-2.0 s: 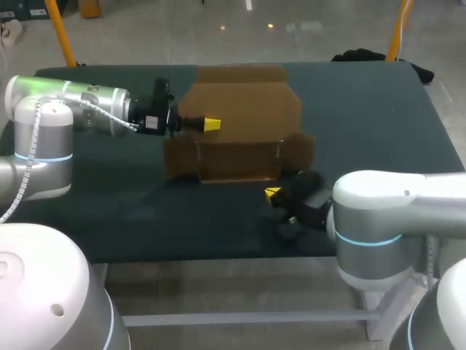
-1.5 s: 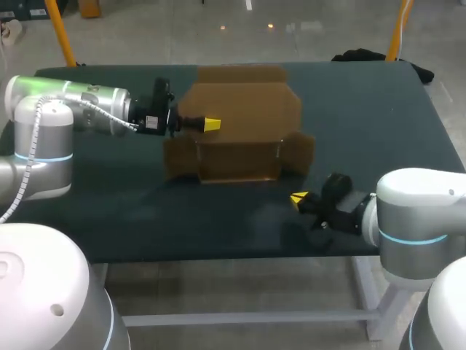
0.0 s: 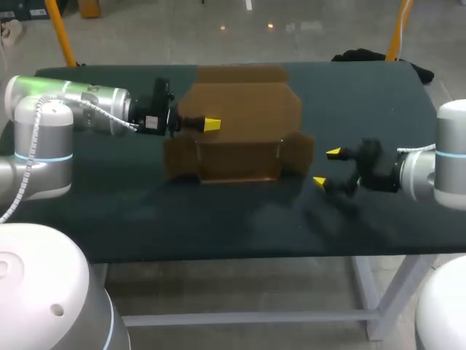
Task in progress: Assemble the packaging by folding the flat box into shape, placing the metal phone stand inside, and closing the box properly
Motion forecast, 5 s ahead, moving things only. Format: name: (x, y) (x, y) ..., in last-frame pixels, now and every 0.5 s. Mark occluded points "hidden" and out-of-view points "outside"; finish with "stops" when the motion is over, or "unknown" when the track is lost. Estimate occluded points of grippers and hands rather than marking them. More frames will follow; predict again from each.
robot's right gripper: (326, 166) (313, 154) (307, 155) (302, 158) (296, 161) (291, 166) (282, 168) (280, 170) (280, 179) (274, 182) (271, 185)

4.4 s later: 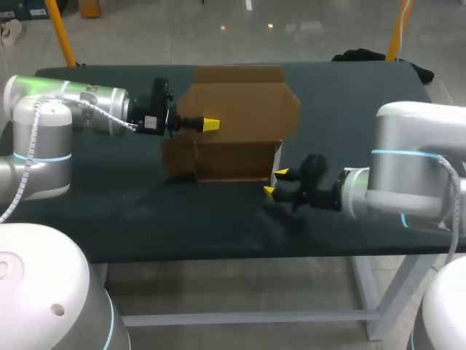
robot's right gripper: (276, 182) (270, 183) (286, 187) (300, 175) (293, 165) (284, 162) (280, 162) (279, 161) (279, 160) stops

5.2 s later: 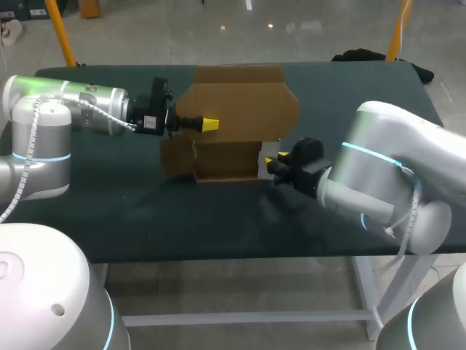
cardboard box: (234, 128) (234, 128) (234, 128) (234, 129) (234, 129) (235, 138) (237, 145) (240, 147) (246, 146) (252, 142) (259, 135)
robot's left gripper: (212, 123) (212, 123) (212, 123) (212, 123) (209, 118) (187, 120) (163, 122) (146, 118) (135, 120) (126, 120) (125, 119)
robot's right gripper: (276, 160) (277, 160) (277, 158) (278, 156) (278, 154) (275, 156) (279, 154) (282, 150) stops

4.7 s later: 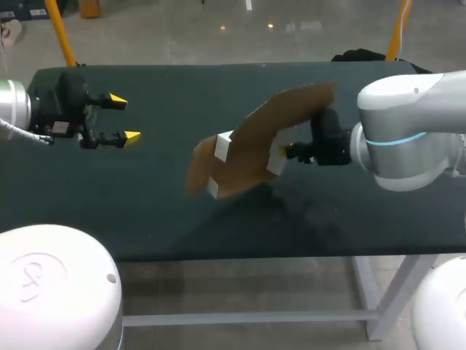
cardboard box: (256, 140) (261, 131) (261, 124) (256, 126) (253, 131) (250, 136) (248, 139) (244, 140) (240, 147) (239, 153) (239, 154)
robot's left gripper: (125, 119) (128, 122) (131, 133) (134, 135) (135, 139) (135, 147) stops
robot's right gripper: (286, 150) (287, 151) (293, 154) (299, 158) (298, 163) (300, 173) (298, 172) (296, 172) (290, 176) stops

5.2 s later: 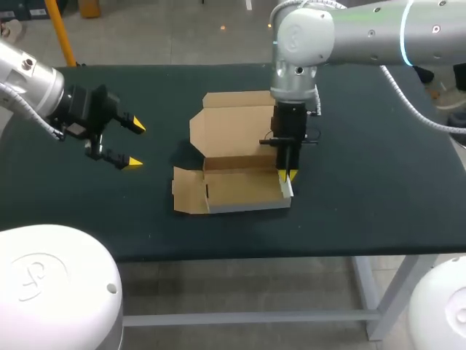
cardboard box: (239, 155) (237, 155) (238, 154) (239, 155) (241, 153) (242, 152) (242, 153) (242, 153) (244, 153) (248, 151) (242, 150)

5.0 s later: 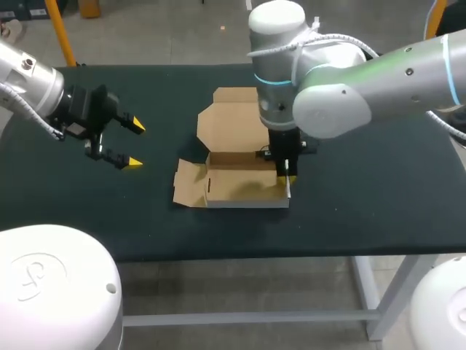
robot's left gripper: (136, 145) (136, 145) (136, 145) (136, 145) (135, 146) (138, 153) (148, 164) (145, 163) (147, 171) (153, 173) (163, 181)

